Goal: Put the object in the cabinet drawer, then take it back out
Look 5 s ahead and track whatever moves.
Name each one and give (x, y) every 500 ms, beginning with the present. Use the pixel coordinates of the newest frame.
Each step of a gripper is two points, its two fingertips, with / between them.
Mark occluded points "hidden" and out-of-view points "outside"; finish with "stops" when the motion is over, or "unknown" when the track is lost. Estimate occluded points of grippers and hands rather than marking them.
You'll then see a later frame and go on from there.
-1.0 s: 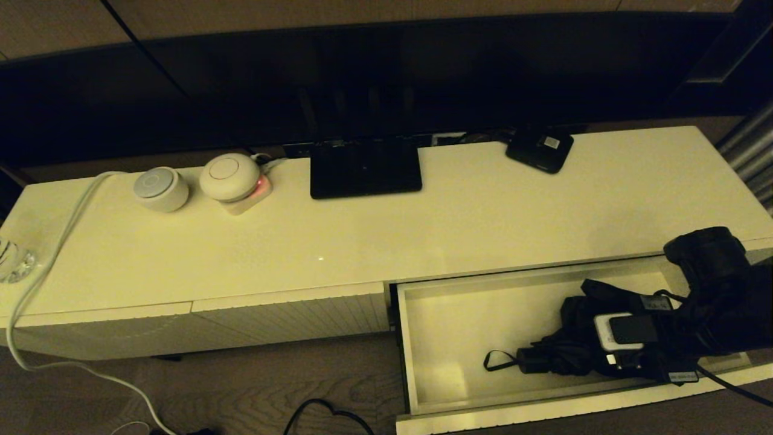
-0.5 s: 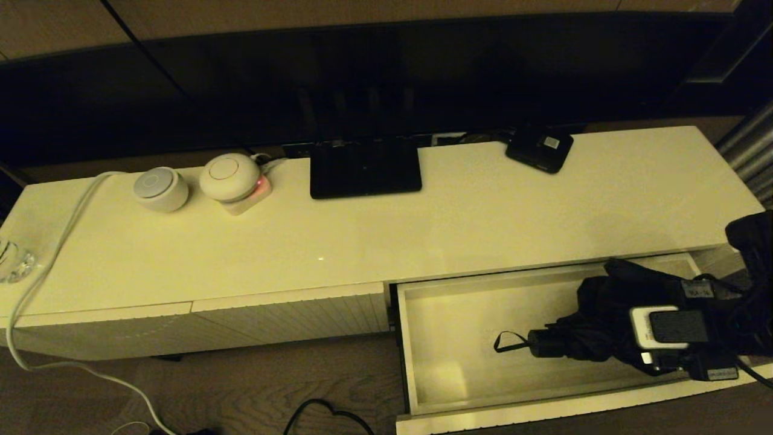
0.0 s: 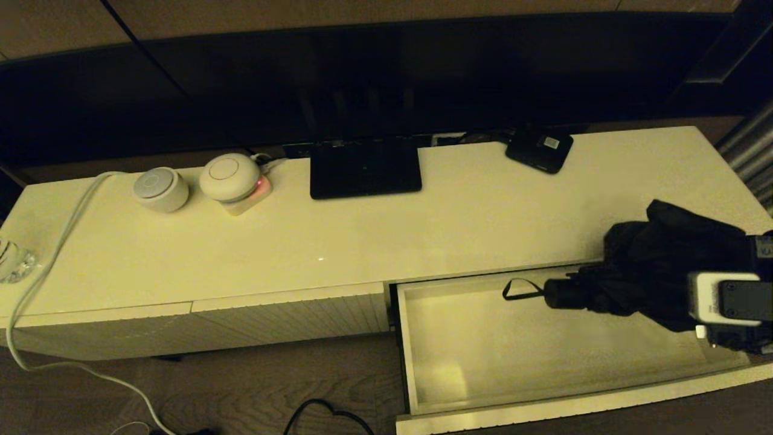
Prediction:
black folding umbrella: (655, 271) (633, 223) (613, 192) (601, 189) (601, 193) stops
robot's right gripper: (673, 290)/(673, 286) (655, 215)/(656, 211) (610, 203)/(611, 200) (600, 197)/(600, 194) (610, 196)/(610, 192) (609, 211)/(616, 176) (651, 241)/(661, 188) (664, 360)/(664, 358) outside outside (613, 422)/(613, 420)

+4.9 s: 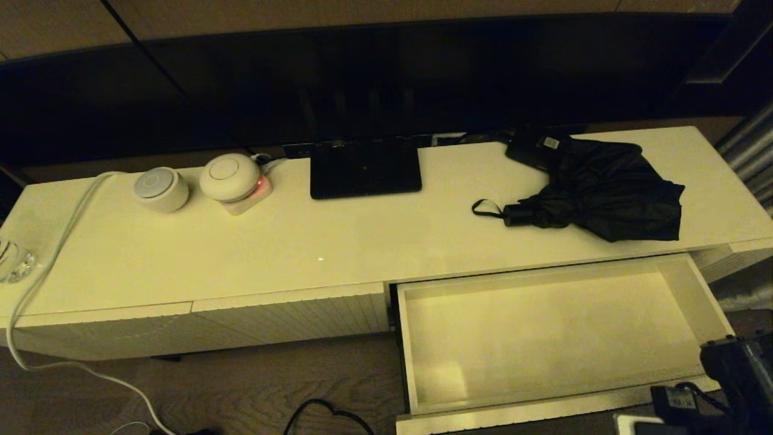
white cabinet drawer: (568, 342) (560, 312) (552, 285) (546, 264) (542, 248) stops
robot's right gripper: outside/(619, 434) (595, 373)/(595, 371) (583, 332)/(583, 330) (579, 304)/(579, 303) (573, 285)/(573, 283) (611, 302)/(611, 300) (754, 367)/(755, 365) outside outside outside outside

